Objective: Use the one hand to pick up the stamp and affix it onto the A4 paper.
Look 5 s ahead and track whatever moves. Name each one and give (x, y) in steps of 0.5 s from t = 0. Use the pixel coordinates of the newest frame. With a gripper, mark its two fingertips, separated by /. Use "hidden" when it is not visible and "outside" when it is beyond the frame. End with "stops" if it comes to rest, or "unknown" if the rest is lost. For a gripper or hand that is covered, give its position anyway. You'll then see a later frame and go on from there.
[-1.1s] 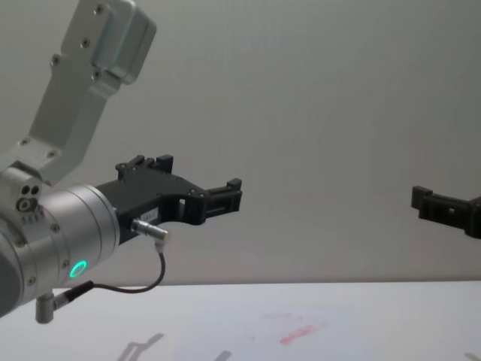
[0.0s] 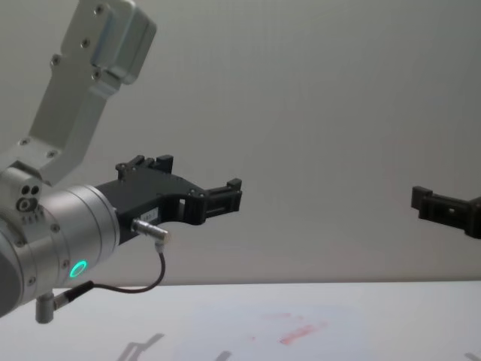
right gripper: (418, 197)/(479, 180) (426, 200)/(479, 184) (454, 227)/(479, 210) (477, 259)/(479, 241) outside outside outside outside outside outside (442, 313)/(463, 302)

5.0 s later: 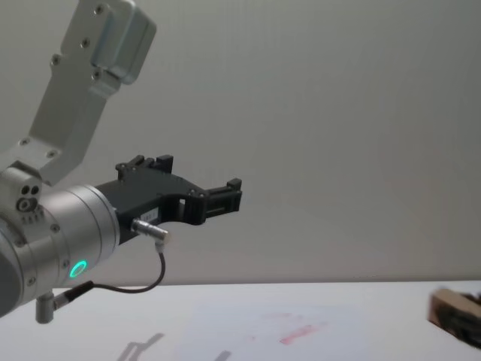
wooden stamp: (456, 314) (353, 297) (290, 342) hidden hidden hidden hidden (428, 261) (476, 277) hidden hidden
right gripper: (442, 313)/(463, 302) (340, 293)/(362, 284) (277, 344)/(298, 331) outside outside outside outside (417, 257)/(436, 250) (473, 278)/(479, 270) outside outside

